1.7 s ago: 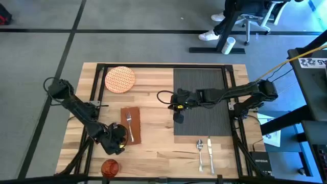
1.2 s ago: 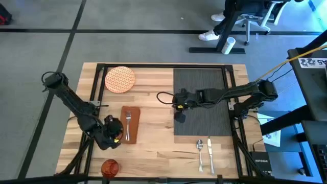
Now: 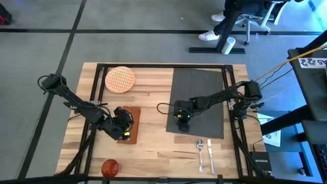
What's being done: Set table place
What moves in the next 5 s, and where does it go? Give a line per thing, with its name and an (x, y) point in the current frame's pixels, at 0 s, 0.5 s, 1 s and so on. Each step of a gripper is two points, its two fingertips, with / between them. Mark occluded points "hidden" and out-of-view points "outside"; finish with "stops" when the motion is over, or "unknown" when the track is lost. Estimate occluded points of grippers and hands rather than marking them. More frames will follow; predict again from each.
dark gray placemat: (197, 102) (196, 102) (195, 102) (195, 102) (195, 102) (193, 101) (188, 101) (184, 100) stops
left gripper: (131, 126)/(131, 122) (143, 123)/(143, 121) (155, 122)/(155, 120) (165, 125)/(165, 123) (168, 128)/(168, 126) (165, 126)/(164, 123) (159, 121)/(160, 118) (154, 117)/(155, 113) (154, 119)/(154, 116) stops
right gripper: (172, 114)/(172, 111) (169, 111)/(169, 108) (175, 106)/(175, 103) (184, 99)/(184, 96) (188, 96)/(188, 94) (190, 96)/(190, 94) (190, 97)/(190, 94) (191, 97)/(191, 94) (194, 99)/(194, 95) (203, 106)/(203, 103) (206, 109)/(206, 105)

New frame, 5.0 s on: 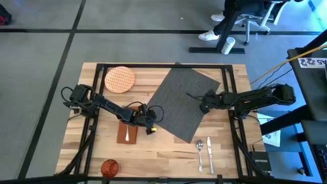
dark gray placemat: (182, 100) (182, 105) (181, 108) (181, 108) (181, 108) (178, 109) (180, 112) stops
left gripper: (152, 120)/(153, 117) (152, 112)/(152, 109) (150, 104)/(150, 101) (156, 110)/(156, 107) (153, 117)/(154, 113) (151, 112)/(151, 109) (152, 113)/(152, 110) (152, 113)/(152, 110) (157, 112)/(157, 109) (164, 104)/(164, 102) (167, 97)/(167, 95)
right gripper: (206, 109)/(206, 105) (203, 117)/(202, 113) (199, 123)/(198, 119) (202, 122)/(201, 119) (207, 124)/(205, 120) (203, 127)/(202, 123) (206, 131)/(205, 128) (207, 132)/(205, 129) (203, 133)/(201, 130) (201, 140)/(198, 137) (199, 149)/(195, 147)

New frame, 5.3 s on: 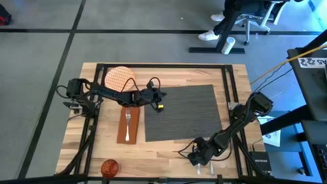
silver spoon: (198, 158) (198, 153) (194, 142) (207, 126) (211, 118) (211, 113) stops
right gripper: (199, 154)/(195, 152) (199, 149)/(196, 150) (195, 138)/(192, 139) (207, 123)/(205, 123) (212, 115)/(209, 116) (212, 110)/(209, 111) (212, 108)/(209, 108) (212, 108)/(209, 108) (212, 107)/(208, 108) (212, 112)/(207, 112) (211, 127)/(206, 125)

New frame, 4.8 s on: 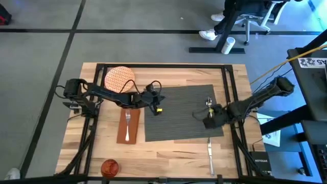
rust-brown folded napkin: (129, 125) (129, 125) (129, 125) (129, 125) (129, 125) (129, 125) (129, 124) (130, 121) (131, 119) stops
silver fork: (128, 126) (128, 126) (128, 126) (128, 126) (128, 126) (128, 126) (129, 124) (130, 122) (130, 120) stops
left gripper: (165, 98)/(165, 96) (162, 100)/(161, 98) (154, 105)/(154, 102) (146, 108)/(146, 105) (138, 114)/(139, 111) (136, 117)/(137, 113) (138, 115)/(138, 112) (139, 113)/(139, 110) (139, 110)/(140, 107) (141, 110)/(142, 107) (147, 110)/(148, 107)
right gripper: (211, 120)/(206, 118) (211, 138)/(206, 136) (208, 141)/(205, 140) (205, 142)/(201, 141) (195, 132)/(192, 130) (183, 126)/(181, 123) (185, 129)/(183, 126) (186, 132)/(184, 129) (187, 134)/(185, 131) (187, 136)/(185, 133) (185, 138)/(183, 135)

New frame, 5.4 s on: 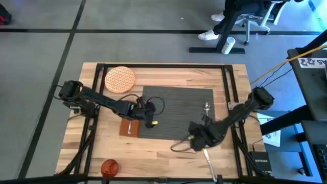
silver table knife: (209, 162) (209, 162) (208, 162) (196, 164) (193, 166) (193, 166) (193, 166) (193, 166) (190, 162) (186, 157) (185, 155)
left gripper: (152, 115)/(153, 112) (153, 126)/(153, 122) (153, 134)/(153, 131) (155, 134)/(155, 131) (158, 139)/(158, 136) (158, 143)/(157, 140) (158, 145)/(157, 142) (157, 145)/(156, 143) (157, 146)/(156, 144) (157, 147)/(156, 145) (159, 148)/(158, 146)
right gripper: (193, 143)/(190, 141) (203, 153)/(199, 152) (210, 162)/(207, 163) (198, 164)/(195, 166) (188, 159)/(185, 162) (185, 159)/(183, 161) (184, 158)/(181, 160) (182, 157)/(180, 159) (179, 152)/(177, 154) (177, 146)/(175, 148) (179, 144)/(177, 146)

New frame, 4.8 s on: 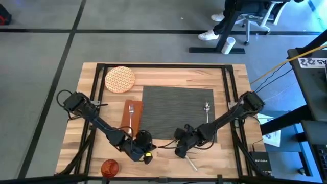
silver table knife: (185, 155) (185, 155) (185, 155) (185, 155) (184, 156) (184, 156) (183, 155) (182, 153) (181, 152) (180, 153) (179, 154)
left gripper: (157, 148)/(156, 145) (161, 150)/(160, 148) (164, 152)/(163, 149) (165, 151)/(165, 149) (166, 150)/(166, 148) (165, 150)/(165, 148) (165, 150)/(164, 148) (164, 146)/(163, 143) (162, 140)/(160, 136) (166, 144)/(164, 141) (162, 150)/(161, 147)
right gripper: (179, 144)/(177, 146) (179, 145)/(177, 147) (180, 146)/(178, 148) (180, 146)/(177, 148) (179, 147)/(176, 149) (180, 150)/(178, 152) (181, 151)/(179, 153) (180, 150)/(178, 152) (180, 149)/(178, 151) (179, 150)/(177, 152) (178, 151)/(176, 153)

